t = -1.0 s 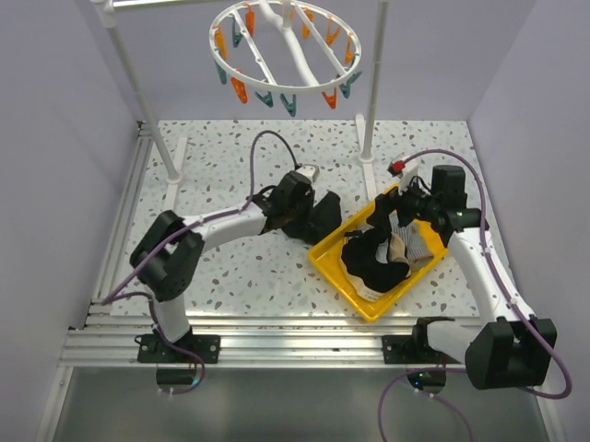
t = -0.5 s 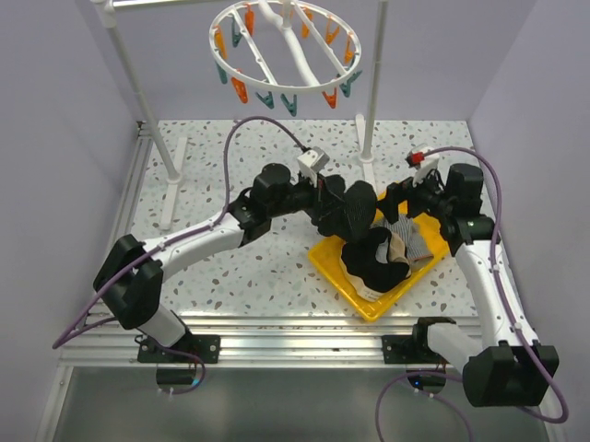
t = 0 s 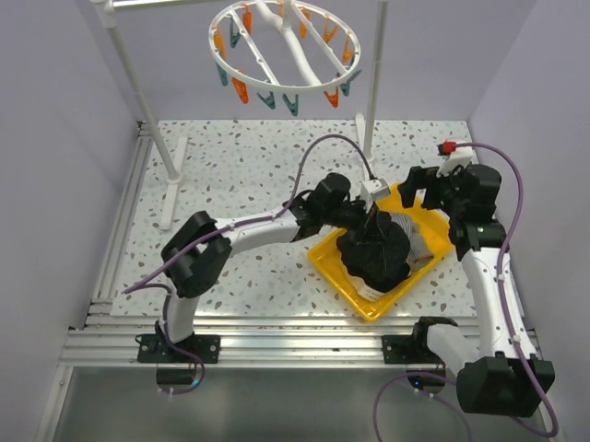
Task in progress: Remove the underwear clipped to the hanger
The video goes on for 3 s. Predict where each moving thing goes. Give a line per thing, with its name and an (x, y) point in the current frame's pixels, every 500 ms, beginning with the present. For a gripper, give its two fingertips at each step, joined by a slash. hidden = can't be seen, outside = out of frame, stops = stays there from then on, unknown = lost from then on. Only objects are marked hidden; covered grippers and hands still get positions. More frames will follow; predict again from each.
black striped underwear: (374, 247) (376, 260) stops
robot's left gripper: (385, 240)/(385, 240) (379, 261)/(383, 267) (378, 223)/(390, 251) (316, 189)/(342, 214) (193, 177)/(227, 175) (151, 200)/(184, 189) (150, 204)/(184, 192)
robot's right gripper: (400, 185)/(433, 181) (401, 193)/(434, 190) (402, 196)/(435, 192) (406, 195)/(439, 193) (419, 193)/(453, 198) (429, 198)/(464, 207) (432, 198)/(466, 208)

